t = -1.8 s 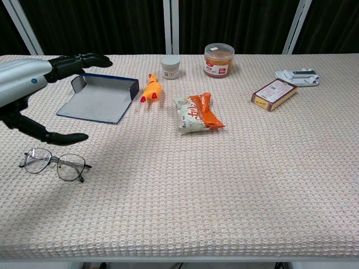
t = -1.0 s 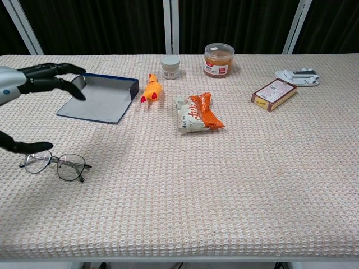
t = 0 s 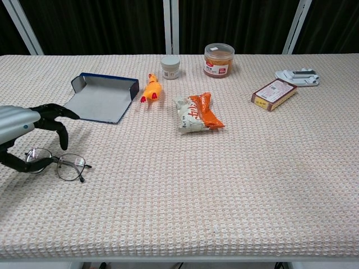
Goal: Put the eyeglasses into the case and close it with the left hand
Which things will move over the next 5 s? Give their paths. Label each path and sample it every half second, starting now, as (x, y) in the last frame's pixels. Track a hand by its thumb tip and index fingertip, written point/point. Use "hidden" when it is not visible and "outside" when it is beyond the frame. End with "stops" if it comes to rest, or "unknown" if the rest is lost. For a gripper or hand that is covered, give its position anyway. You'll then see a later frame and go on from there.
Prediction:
black wire-frame eyeglasses: (55, 165) (55, 164) (54, 161) (61, 134) (78, 97) (93, 90) (101, 91) (106, 89) stops
silver and black robot hand: (52, 160)/(65, 149) (54, 159)/(60, 153) (55, 156)/(57, 153) (61, 130)/(62, 127) (77, 93)/(79, 90) (92, 87)/(94, 84) (101, 88)/(103, 85) (105, 85)/(109, 81) (97, 91)/(105, 78) (75, 110)/(87, 89) (71, 123)/(87, 97)

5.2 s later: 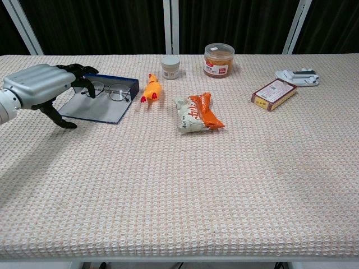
black wire-frame eyeglasses: (107, 91) (107, 91) (108, 89) (107, 89) (102, 93) (89, 107) hidden hidden hidden hidden hidden
dark blue glasses case: (100, 98) (100, 98) (103, 93) (104, 90) (99, 92) (85, 107) (83, 103) (84, 100) stops
silver and black robot hand: (76, 126)/(93, 98) (85, 120)/(98, 100) (87, 111)/(99, 94) (88, 102)/(95, 92) (82, 102)/(84, 97) (68, 114)/(69, 109) (77, 100)/(81, 91) (82, 91)/(95, 71) (83, 85)/(106, 51) (84, 85)/(104, 52) (71, 86)/(92, 39)

